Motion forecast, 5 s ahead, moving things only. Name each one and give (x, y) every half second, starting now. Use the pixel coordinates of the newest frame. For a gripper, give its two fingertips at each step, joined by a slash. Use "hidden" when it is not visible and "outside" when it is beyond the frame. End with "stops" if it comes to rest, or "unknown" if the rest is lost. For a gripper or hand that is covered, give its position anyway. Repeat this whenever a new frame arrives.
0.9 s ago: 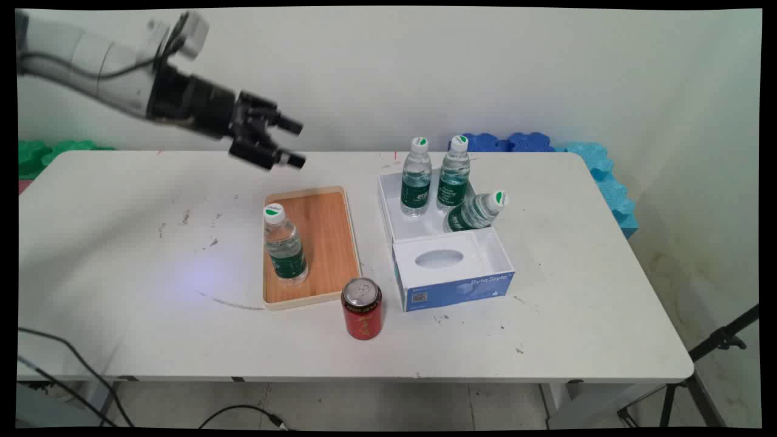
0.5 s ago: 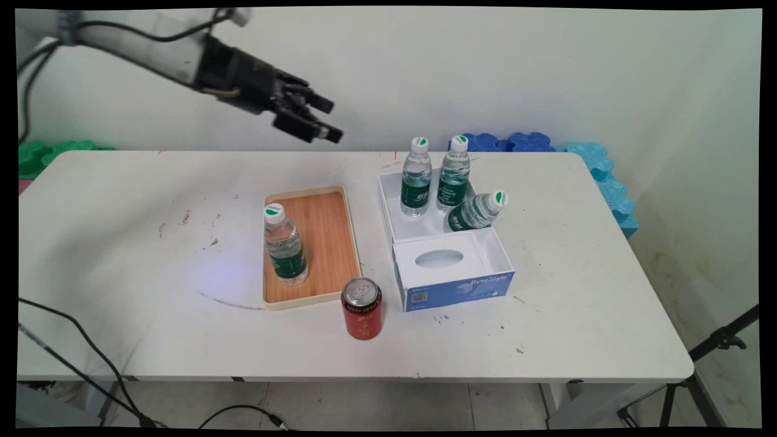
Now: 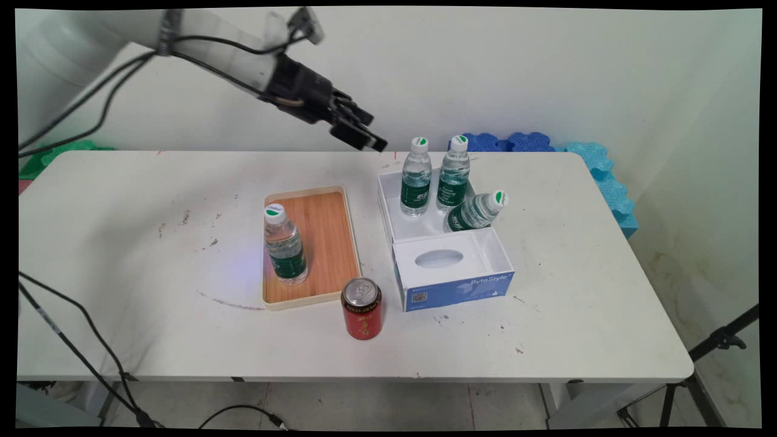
water bottle with green label: (416, 178) (416, 178) (416, 178) (419, 178) (420, 176) (412, 157) (386, 129) (332, 125) (312, 141) (302, 161) (291, 181)
black robot gripper: (385, 146)/(371, 119) (407, 163)/(392, 139) (420, 175)/(406, 151) (428, 175)/(416, 157) (430, 171)/(420, 158) (421, 152)/(412, 138) (392, 124)/(386, 110) (334, 120)/(331, 105) (314, 136)/(311, 121) (304, 155)/(301, 141) (294, 175)/(291, 161)

